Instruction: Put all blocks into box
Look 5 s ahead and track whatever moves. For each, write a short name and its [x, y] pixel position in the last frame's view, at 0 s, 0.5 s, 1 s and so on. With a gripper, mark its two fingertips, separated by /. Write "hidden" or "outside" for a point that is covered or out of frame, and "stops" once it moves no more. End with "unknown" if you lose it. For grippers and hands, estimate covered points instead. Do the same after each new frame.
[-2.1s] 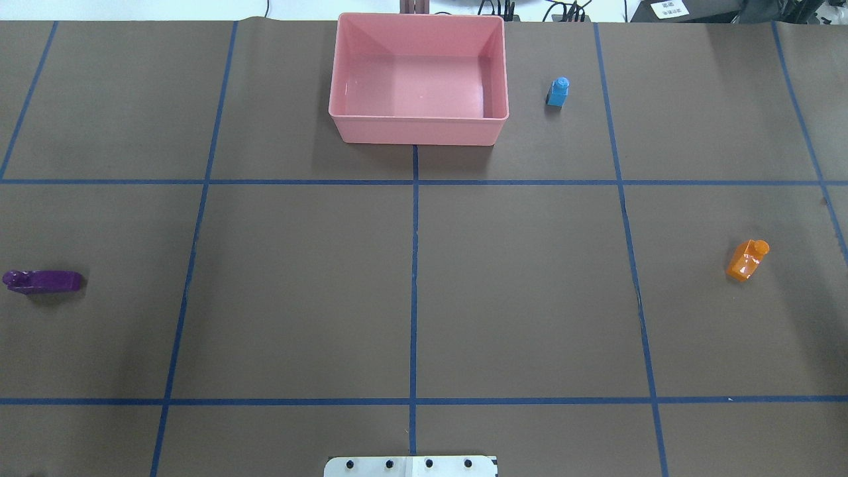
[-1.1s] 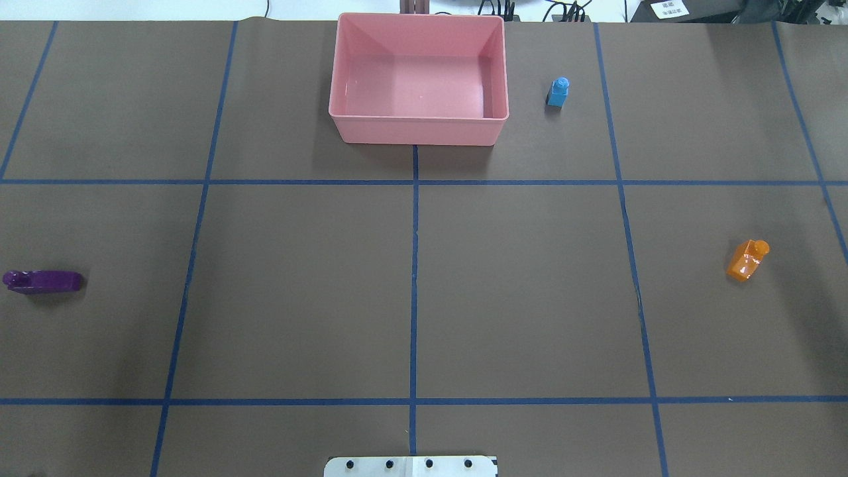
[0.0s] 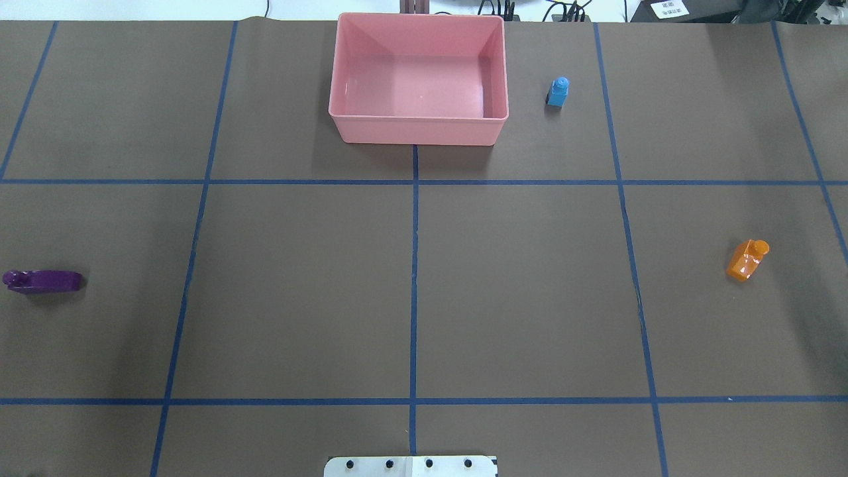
orange block: [747, 260] [747, 260] [747, 260] [747, 260] [747, 260] [747, 261] [744, 259] [702, 218] [629, 150] [530, 74] [470, 68]
robot's left gripper: outside outside outside outside outside outside outside outside outside/[32, 245] outside/[19, 270] [26, 241]/[33, 285]
robot's right gripper: outside [825, 211]/outside [757, 226]/[808, 236] [718, 244]/[767, 254] [727, 246]/[774, 256] [734, 251]/[781, 261] [739, 256]/[760, 261] [707, 227]/[725, 231] [616, 141]/[634, 146] [522, 67]/[540, 73] [460, 62]/[476, 69]

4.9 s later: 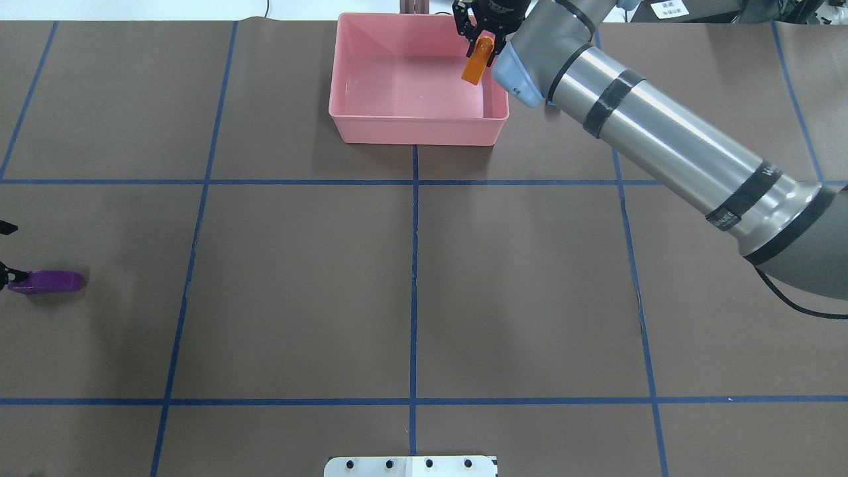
orange block: [478, 58] [453, 91] [458, 110] stops
purple block: [44, 281] [44, 281] [44, 280] [55, 255] [94, 205] [187, 124] [293, 80] [336, 89] [379, 99] [383, 102] [384, 103]
small blue block: hidden [558, 91] hidden hidden [558, 91] [558, 91] [558, 91] [558, 91] [558, 91] [561, 79] [546, 69]
robot's left gripper: [19, 237]/[28, 280] [41, 256]/[44, 300] [40, 266]/[43, 305] [40, 274]/[43, 290] [81, 210]/[91, 221] [183, 121]/[198, 126] [297, 85]/[315, 86] [360, 82]/[378, 83] [369, 83]/[391, 84] [356, 69]/[404, 69] [277, 109]/[323, 109]
robot's right gripper: [471, 56]/[487, 64] [440, 75]/[465, 86] [438, 51]/[481, 71] [467, 38]/[510, 60] [544, 55]/[587, 75] [573, 72]/[617, 84] [552, 75]/[595, 84] [540, 82]/[582, 90] [538, 90]/[580, 98] [547, 93]/[566, 97] [545, 39]/[561, 43]

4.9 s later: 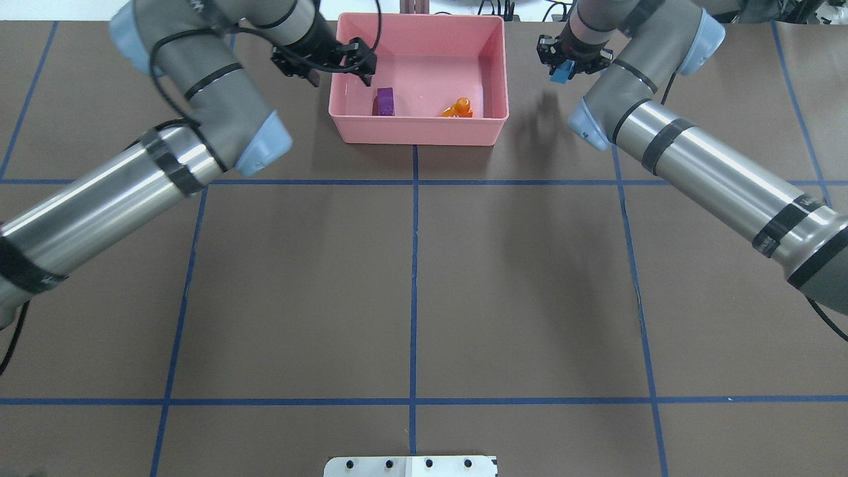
small blue block: [563, 69] [499, 70] [438, 73] [426, 94] [419, 107] stops
long blue block: hidden hidden hidden hidden hidden hidden hidden hidden hidden [38, 439] [115, 339]
robot's left gripper: [304, 93]/[350, 93] [197, 160]/[241, 167] [82, 231]/[124, 253] outside/[24, 364] outside/[23, 448] outside outside outside outside [10, 471]/outside [112, 344]/[126, 354]
robot's right gripper: [551, 60]/[567, 64] [497, 9]/[514, 16] [429, 62]/[450, 72] [398, 57]/[442, 78] [447, 21]/[495, 46] [485, 21]/[535, 44] [495, 20]/[545, 43] [620, 42]/[671, 61] [759, 129]/[812, 143] outside outside

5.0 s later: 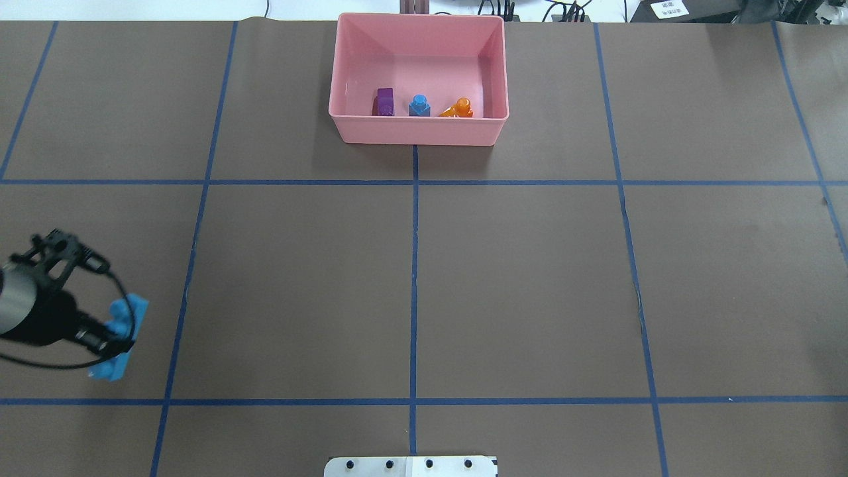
long blue block: [117, 338] [229, 221] [287, 142] [301, 128] [313, 115] [314, 112] [313, 110] [311, 98] [336, 71] [346, 75] [354, 81]
robot's left gripper: [113, 343]/[127, 353] [228, 222]/[245, 230] [282, 146]/[301, 151] [297, 129]/[316, 134] [307, 120]/[326, 125] [308, 117]/[327, 122] [307, 115]/[326, 119] [302, 103]/[322, 107] [328, 74]/[347, 78] [348, 66]/[366, 68] [339, 61]/[373, 65]
robot's right gripper: outside outside outside outside outside outside outside outside outside [759, 103]/[778, 109] [600, 52]/[619, 59]

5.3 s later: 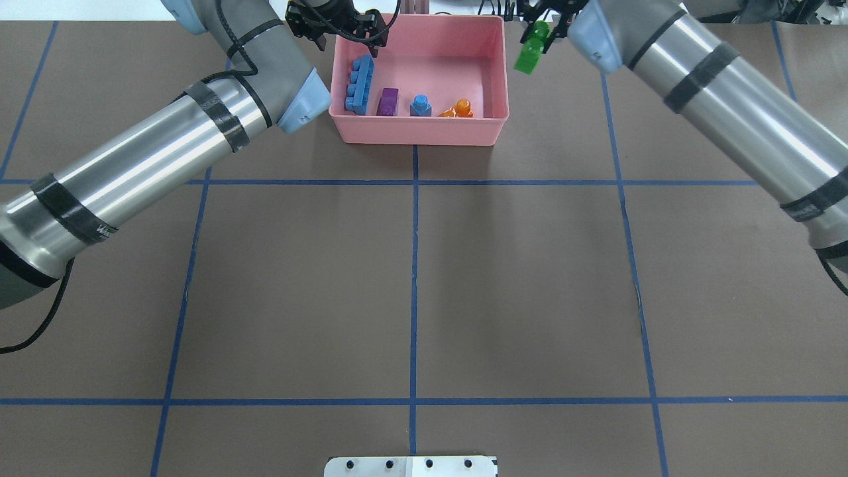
small blue block: [419, 107] [412, 110] [406, 113] stops
green block: [533, 48] [490, 73] [448, 97] [427, 110] stops
robot's left gripper: [327, 48]/[375, 54] [321, 40]/[369, 46] [271, 56]/[316, 64] [165, 76]/[207, 91] [42, 86]/[82, 107] outside outside outside outside outside outside
robot's right gripper: [523, 42]/[541, 50] [433, 59]/[449, 67] [425, 71]/[465, 93] [544, 42]/[587, 67] [702, 57]/[745, 75] [826, 99]/outside outside outside outside stops

